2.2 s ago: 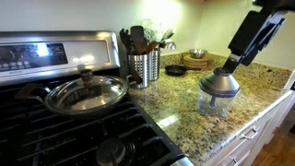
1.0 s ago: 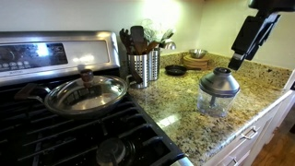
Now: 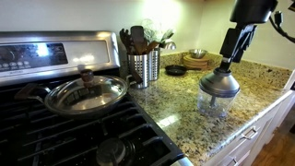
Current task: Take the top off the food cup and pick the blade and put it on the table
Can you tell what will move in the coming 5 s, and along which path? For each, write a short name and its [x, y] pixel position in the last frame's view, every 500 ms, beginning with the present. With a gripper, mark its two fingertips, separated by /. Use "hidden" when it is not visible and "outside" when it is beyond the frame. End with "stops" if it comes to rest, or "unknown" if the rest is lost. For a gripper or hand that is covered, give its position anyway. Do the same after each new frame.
silver conical chopper lid: [219, 83] [219, 83] [219, 83] [219, 83] [219, 83] [219, 83] [219, 83] [227, 75] [239, 64] [243, 65] [237, 72]
gripper: [234, 62]/[224, 70] [237, 61]/[225, 68] [235, 64]/[224, 71] [230, 68]/[218, 75] [229, 69]/[218, 76] [225, 70]/[218, 75] [225, 70]/[218, 75] [233, 62]/[225, 66] [247, 51]/[238, 53] [253, 55]/[243, 56] [242, 65]/[232, 66]

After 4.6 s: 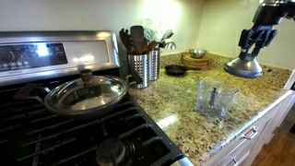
silver conical chopper lid: [243, 66] [235, 74] [227, 82] [224, 87] stops
gripper: [252, 57]/[242, 58] [240, 67]/[229, 67] [234, 75]/[224, 75] [231, 79]/[221, 79] [236, 76]/[222, 75] [251, 65]/[234, 64] [257, 63]/[239, 62] [257, 63]/[239, 62] [257, 63]/[239, 62] [255, 63]/[237, 62] [244, 61]/[226, 64]

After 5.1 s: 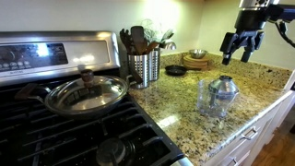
chopper blade with gray shaft: [213, 99] [213, 99] [213, 99] [213, 99] [213, 99] [213, 99] [213, 99] [213, 99] [213, 99] [213, 99] [214, 92]
gripper: [242, 61]/[225, 64] [229, 68]/[216, 72] [223, 78]/[213, 82] [221, 85]/[214, 87] [218, 85]/[208, 89] [215, 89]/[213, 91] [215, 90]/[213, 91] [217, 92]/[212, 94] [218, 91]/[211, 94] [216, 92]/[212, 94] [217, 91]/[213, 93]

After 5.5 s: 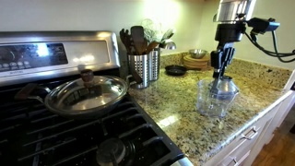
clear plastic food cup: [216, 98] [216, 98] [216, 98] [216, 98] [216, 98] [215, 98] [214, 98] [211, 99] [209, 101] stops
chopper blade with gray shaft: [215, 84] [220, 65] [228, 57] [234, 66] [238, 79] [234, 88] [229, 94] [225, 96] [222, 98] stops
gripper: [219, 77]/[216, 78] [224, 58]/[220, 59] [233, 51]/[229, 52] [239, 61]/[234, 62] [243, 74]/[238, 75] [238, 83]/[233, 84] [232, 86]/[227, 87] [227, 88]/[222, 90] [224, 89]/[219, 90] [225, 90]/[220, 91] [228, 89]/[219, 91]

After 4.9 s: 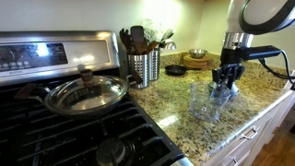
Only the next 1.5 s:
gripper: [227, 89]/[219, 91] [232, 87]/[217, 90] [233, 81]/[216, 84] [236, 66]/[218, 70]

